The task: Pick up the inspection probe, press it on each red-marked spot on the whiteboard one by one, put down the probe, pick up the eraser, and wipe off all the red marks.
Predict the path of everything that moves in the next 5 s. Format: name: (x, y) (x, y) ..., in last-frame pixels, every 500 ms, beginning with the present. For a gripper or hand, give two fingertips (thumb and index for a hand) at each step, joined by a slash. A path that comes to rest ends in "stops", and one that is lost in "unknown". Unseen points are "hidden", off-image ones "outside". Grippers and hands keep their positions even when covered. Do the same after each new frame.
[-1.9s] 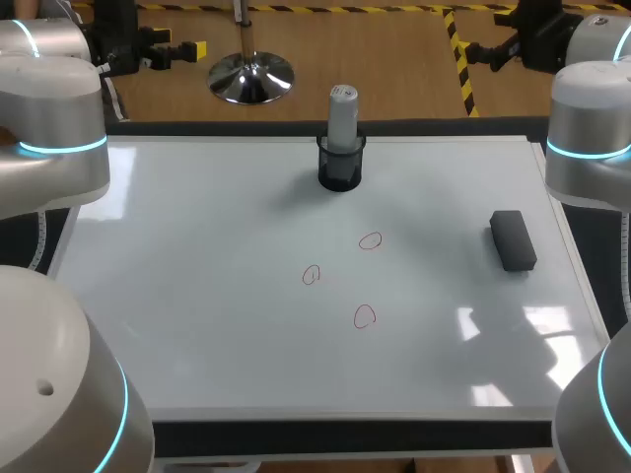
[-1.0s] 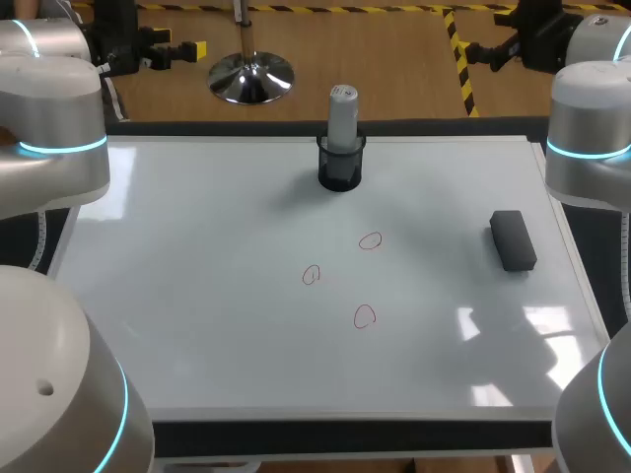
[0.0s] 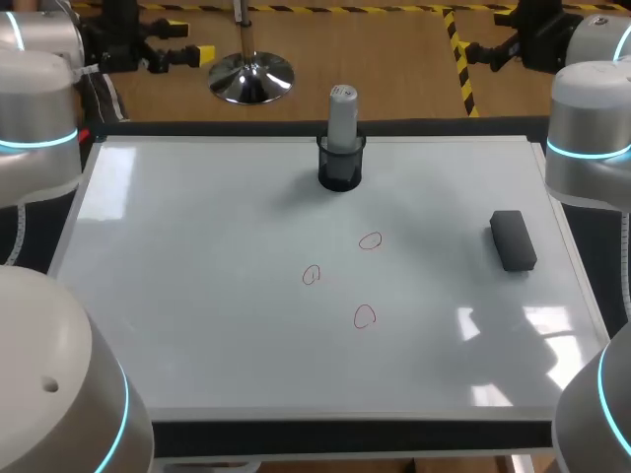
robot's left gripper: (188, 28)/(212, 47) (202, 25)/(216, 50) (219, 28)/(222, 58) (235, 38)/(231, 69) (248, 45)/(239, 76) (260, 54)/(248, 83) (276, 65)/(262, 94) (290, 71)/(274, 99) (308, 76)/(292, 103) (323, 86)/(306, 112) (339, 96)/(320, 121)

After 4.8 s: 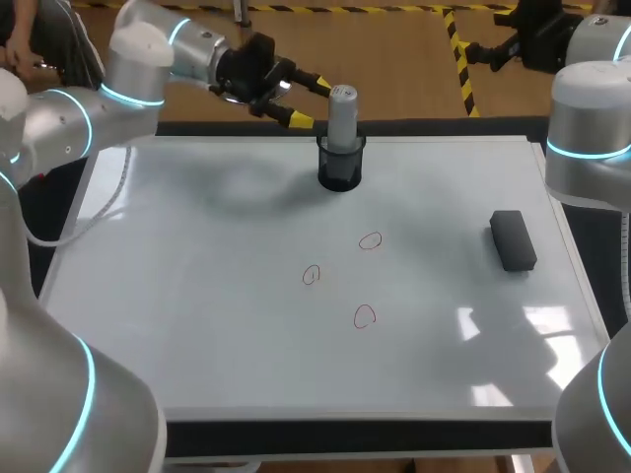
robot's left gripper: (332, 93)/(314, 119) (345, 97)/(326, 122) (352, 104)/(334, 129) (359, 113)/(340, 138) (361, 113)/(344, 138) (362, 115)/(346, 139) (363, 120)/(351, 138) stops

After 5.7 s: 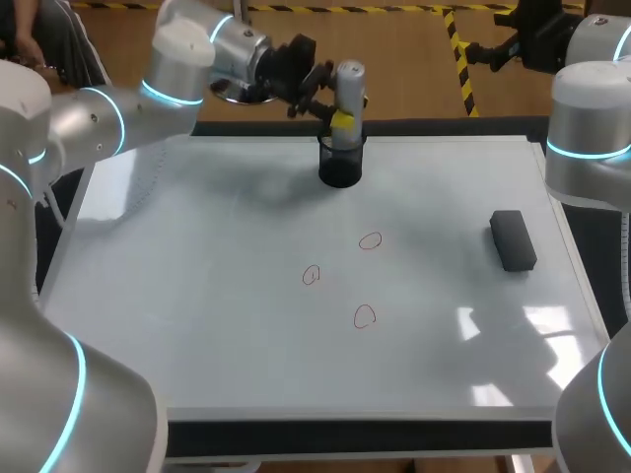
gray inspection probe: (348, 111) (351, 97) (347, 81) (341, 73) (327, 78) (308, 89) (294, 102) (277, 115) (273, 125) stops
human hand on the right: (22, 61)/(38, 71) (26, 66)/(44, 79) (20, 62)/(36, 71) (15, 57)/(25, 65) (14, 57)/(25, 64) (20, 59)/(31, 67) (23, 59)/(34, 68) outside outside outside outside
robot's left gripper: (368, 102)/(356, 118) (371, 85)/(360, 102) (367, 68)/(356, 86) (363, 61)/(351, 80) (348, 68)/(336, 86) (326, 80)/(314, 99) (315, 91)/(304, 111) (296, 104)/(286, 125) (293, 113)/(285, 134) stops

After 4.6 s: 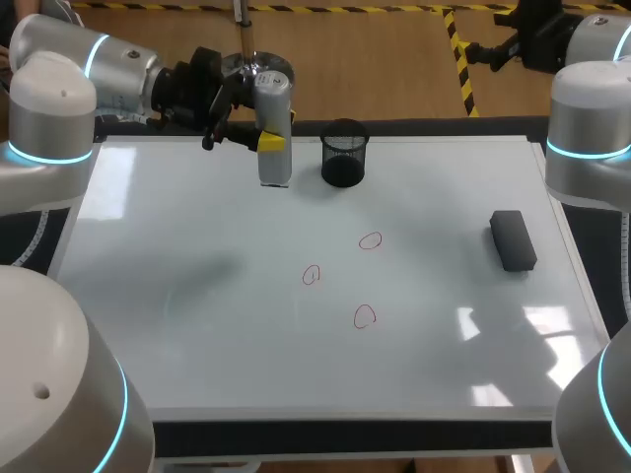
gray inspection probe: (274, 129) (274, 129) (270, 135) (251, 161) (256, 188) (276, 202) (292, 211) (302, 222) (305, 232) (306, 237) (308, 240)
robot's left gripper: (294, 116)/(286, 138) (294, 116)/(286, 138) (291, 122)/(283, 144) (272, 147)/(264, 169) (272, 174)/(267, 197) (297, 189)/(290, 212) (311, 197)/(306, 220) (321, 207)/(316, 230) (325, 221)/(319, 243) (326, 225)/(320, 247) (327, 229)/(320, 251)

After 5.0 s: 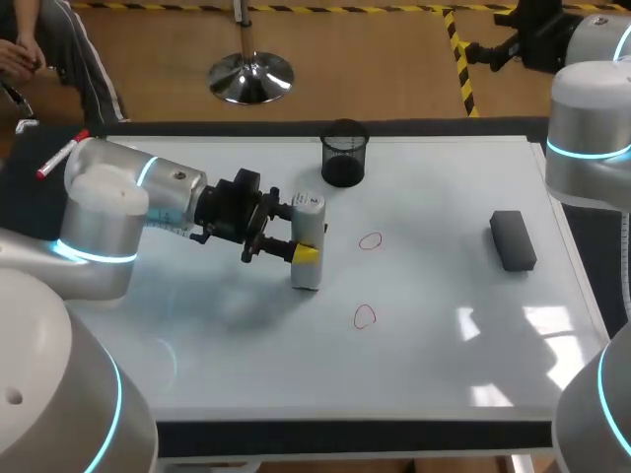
human hand on the right: (25, 59)/(36, 71) (33, 48)/(45, 57) outside (15, 52)/(23, 66) (14, 54)/(20, 68) (8, 60)/(12, 72) (2, 63)/(3, 74) (7, 55)/(7, 67) (9, 57)/(15, 69) (12, 58)/(14, 69) (15, 59)/(14, 69)
robot's right gripper: (457, 44)/(490, 20) (457, 44)/(490, 20) (456, 44)/(488, 19) (449, 40)/(479, 8) (472, 38)/(504, 7) (485, 36)/(525, 7) (493, 40)/(537, 16) (494, 40)/(538, 16) (495, 39)/(541, 17) (508, 55)/(563, 39) (512, 67)/(571, 55)

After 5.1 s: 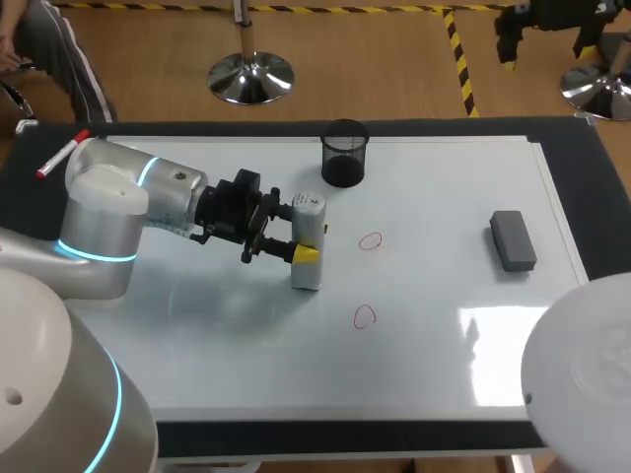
robot's right gripper: (513, 67)/(572, 57) (524, 96)/(585, 90) (522, 113)/(584, 112) (516, 138)/(577, 138) (511, 149)/(572, 152) (511, 151)/(571, 154) (511, 151)/(571, 154) (511, 151)/(571, 154) (515, 168)/(573, 173) (510, 184)/(565, 188) (501, 194)/(554, 198)

